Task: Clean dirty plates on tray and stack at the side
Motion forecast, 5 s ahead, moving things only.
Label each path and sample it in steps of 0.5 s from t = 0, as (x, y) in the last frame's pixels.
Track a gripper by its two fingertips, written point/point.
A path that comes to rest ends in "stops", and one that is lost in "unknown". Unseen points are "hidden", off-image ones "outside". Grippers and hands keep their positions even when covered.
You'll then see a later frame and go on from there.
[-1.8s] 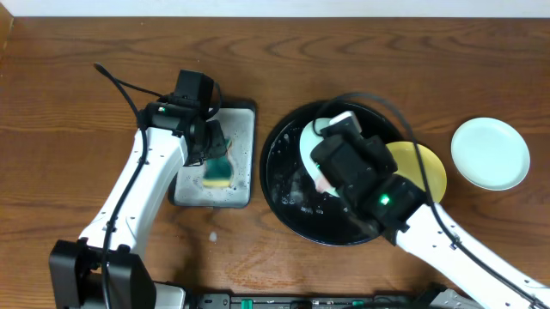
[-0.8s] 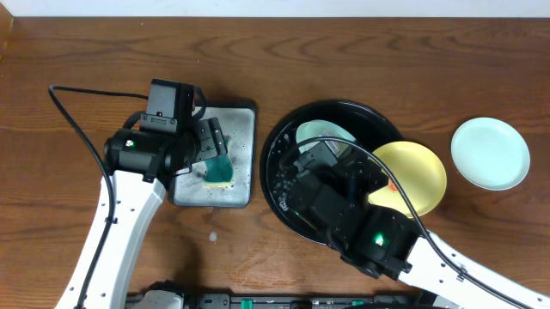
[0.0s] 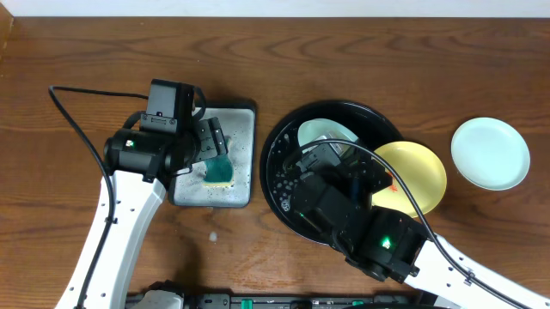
pale green plate: (335, 152) (337, 151) (342, 149) (347, 147) (359, 134) (445, 140) (499, 151) (492, 153) stops
yellow plate: (403, 179) (403, 179) (403, 179) (403, 179) (403, 179) (403, 179) (403, 179) (403, 179) (403, 179) (388, 179) (349, 178)
robot's right gripper: (359, 143)/(359, 143) (360, 142)/(360, 142) (361, 142)/(361, 142) (361, 142)/(361, 142) (403, 122)/(403, 122) (535, 153)/(535, 153) (524, 167)/(532, 181) (441, 168)/(459, 177) (433, 186)/(447, 192) (426, 188)/(426, 188) (379, 185)/(379, 185)

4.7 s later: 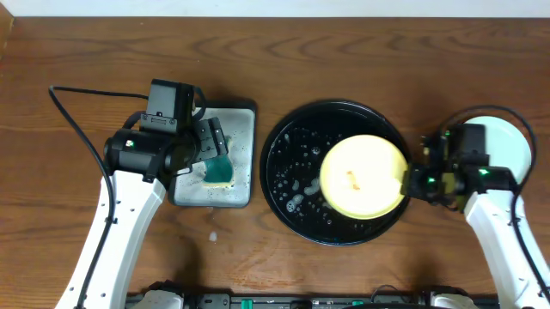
yellow plate: (363, 177) (339, 179) (339, 179) (339, 179) (339, 179) (336, 179) (334, 179) (333, 179) stops
green and yellow sponge: (218, 162) (218, 162) (218, 162) (221, 161) (224, 160) (255, 159) (310, 164) (320, 168) (322, 171) (335, 173) (330, 180)
robot's left gripper: (183, 145)/(219, 136) (182, 145)/(219, 136) (192, 154)/(222, 146) (219, 167)/(223, 166) (217, 166)/(219, 166) (252, 157)/(254, 157) (307, 168)/(309, 168) (335, 189)/(337, 188) (301, 175)/(303, 175) (338, 178)/(340, 178) (333, 187)/(335, 187)
robot's right gripper: (403, 181)/(403, 181) (377, 181)/(382, 182) (375, 147)/(387, 146) (369, 160)/(382, 159) (381, 167)/(394, 169) (373, 174)/(378, 175) (369, 177)/(369, 177) (370, 177)/(370, 177) (365, 179)/(365, 179) stops

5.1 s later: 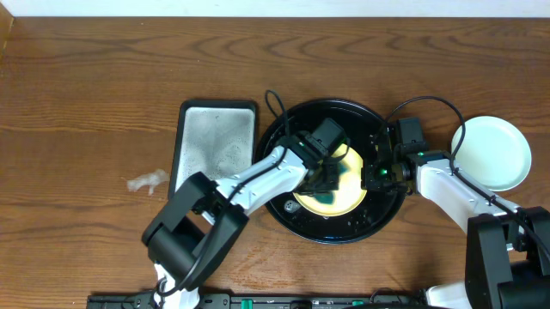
yellow plate: (329, 179) (328, 178) (327, 177) (327, 177) (326, 177) (336, 177) (353, 175) (352, 169) (351, 163) (353, 159) (353, 158)
green and yellow sponge: (328, 181) (321, 179) (315, 176) (308, 173) (280, 152) (225, 150) (227, 172) stops
robot's left gripper: (323, 187)/(325, 187) (293, 174)/(295, 174) (335, 178)/(337, 178) (297, 177)/(300, 177) (276, 143)/(279, 143) (216, 153)/(219, 152) (195, 142)/(225, 138) (181, 144)/(220, 138) stops
robot's right gripper: (365, 179)/(365, 179) (361, 180)/(361, 180) (363, 179)/(363, 179) (363, 180)/(363, 180) (362, 180)/(362, 180) (375, 171)/(375, 171) (394, 170)/(394, 170) (395, 146)/(395, 146) (378, 149)/(378, 149) stops

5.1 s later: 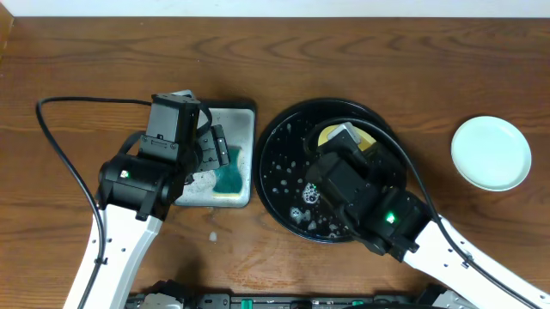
yellow plate: (353, 158) (348, 167) (351, 163) (353, 162) (353, 161) (350, 155) (357, 149) (397, 149) (444, 151) (492, 153) (492, 153)
robot's right gripper: (377, 146)/(377, 146) (362, 151)/(362, 151) (366, 148)/(366, 148) (368, 147)/(368, 147) (368, 147)/(368, 147) (371, 146)/(371, 146) (380, 145)/(380, 145) (461, 137)/(461, 137) (517, 172)/(517, 172) (504, 104)/(518, 122) (344, 168)/(375, 149)

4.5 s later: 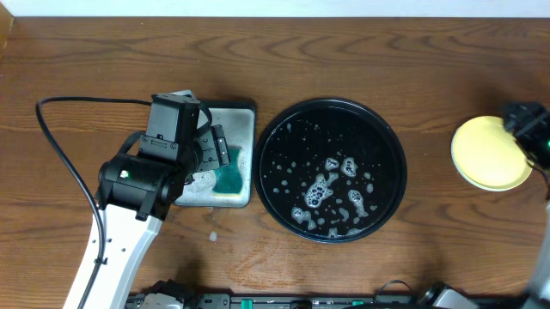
robot's left gripper: (181, 144)/(220, 138) (181, 144)/(220, 138) (181, 144)/(220, 138) (181, 144)/(220, 138) (181, 144)/(220, 137) (181, 144)/(220, 137) (175, 146)/(215, 139) (143, 158)/(184, 155) (153, 172)/(192, 172) (162, 174)/(198, 174) (161, 176)/(197, 175)
robot's right gripper: (504, 104)/(518, 122) (344, 168)/(375, 149) (349, 184)/(385, 148) (390, 182)/(440, 163) (389, 181)/(435, 169) stops

